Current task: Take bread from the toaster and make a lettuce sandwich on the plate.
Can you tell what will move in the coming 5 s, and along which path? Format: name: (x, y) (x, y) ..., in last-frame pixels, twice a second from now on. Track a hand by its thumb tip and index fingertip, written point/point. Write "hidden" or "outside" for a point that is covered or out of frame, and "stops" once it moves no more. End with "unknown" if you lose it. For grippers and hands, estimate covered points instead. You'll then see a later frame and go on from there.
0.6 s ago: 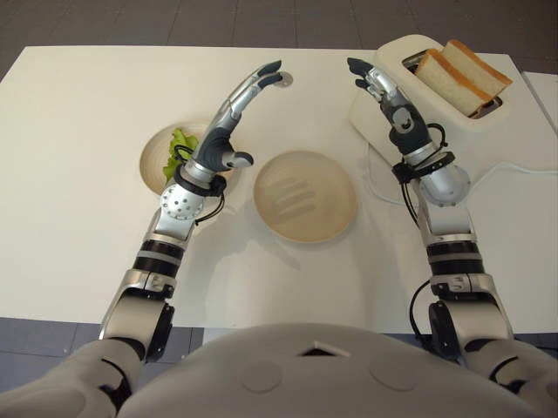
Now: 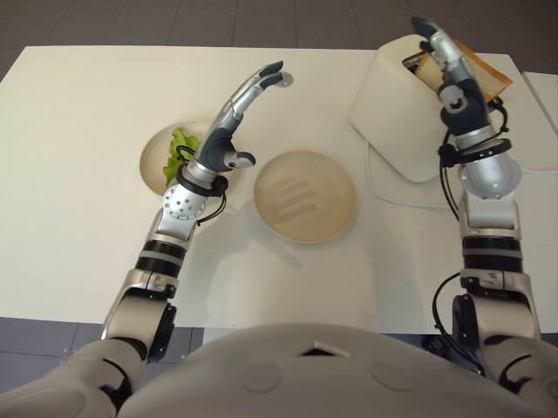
slice of white bread: (469, 77) (474, 71) (480, 64) (458, 76) (396, 117) (325, 191) (310, 209) stops
green lettuce leaf: (182, 156) (182, 156) (182, 156) (181, 154) (177, 150) (207, 166) (230, 172) (284, 181) (320, 209) (316, 199) (316, 199)
cream round plate: (187, 160) (187, 160) (187, 160) (186, 159) (184, 156) (210, 170) (217, 174) stops
tan round plate: (305, 197) (305, 197) (305, 197) (305, 197) (305, 197) (311, 210) stops
left robot hand: (254, 160)/(282, 77) (257, 161)/(283, 79) (260, 162)/(284, 81) (235, 165)/(252, 98) (167, 170)/(173, 137) (182, 177)/(188, 155) (208, 167)/(213, 150) (255, 173)/(265, 158) (294, 197)/(306, 184) (291, 196)/(301, 174) (290, 205)/(311, 150)
right robot hand: (456, 104)/(420, 45) (475, 88)/(458, 45) (494, 71)/(495, 44) (483, 70)/(494, 51) (427, 91)/(434, 68) (341, 163)/(343, 149) (350, 152)/(323, 152) (405, 125)/(373, 91) (406, 123)/(373, 87) (407, 124)/(374, 83) (421, 116)/(402, 68)

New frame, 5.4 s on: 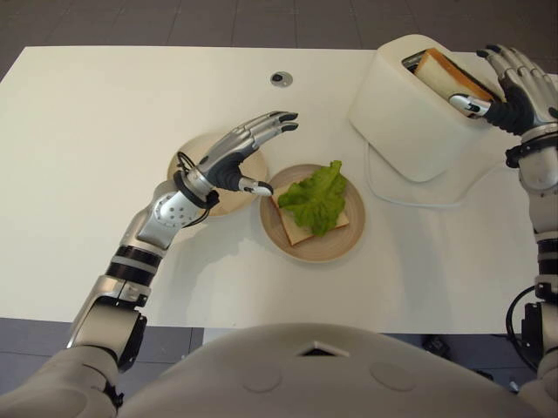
slice of white bread: (310, 209) (310, 209) (310, 209) (310, 209) (302, 204) (302, 199) (300, 195) (298, 191) (296, 180) (294, 159) (292, 138)
slice of white bread: (449, 85) (461, 63) (438, 73) (327, 182) (305, 195) (304, 192) (301, 186) (298, 180) (295, 167) (292, 146) (290, 125)
green lettuce leaf: (316, 199) (316, 199) (316, 199) (316, 199) (310, 196) (310, 192) (308, 188) (306, 183) (304, 171) (301, 149) (299, 127)
cream round plate: (217, 174) (217, 174) (217, 174) (217, 174) (212, 170) (211, 168) (209, 167) (206, 166) (204, 164) (201, 159) (198, 155)
tan round plate: (313, 213) (313, 213) (313, 213) (313, 213) (304, 209) (303, 206) (301, 201) (299, 196) (297, 184) (295, 161) (293, 137)
left robot hand: (272, 191)/(297, 126) (263, 187)/(292, 117) (243, 197)/(290, 121) (222, 233)/(299, 160) (272, 265)/(329, 209) (289, 268)/(327, 218) (271, 273)/(301, 239) (253, 278)/(276, 260) (234, 259)/(256, 238) (212, 204)/(245, 152) (190, 150)/(233, 66)
right robot hand: (452, 100)/(478, 53) (479, 60)/(492, 44) (470, 49)/(475, 46) (330, 162)/(321, 145) (303, 175)/(299, 161) (309, 165)/(301, 159) (325, 211)/(315, 202) (341, 257)/(328, 245) (370, 254)/(346, 232) (419, 177)/(370, 136) (467, 101)/(394, 39)

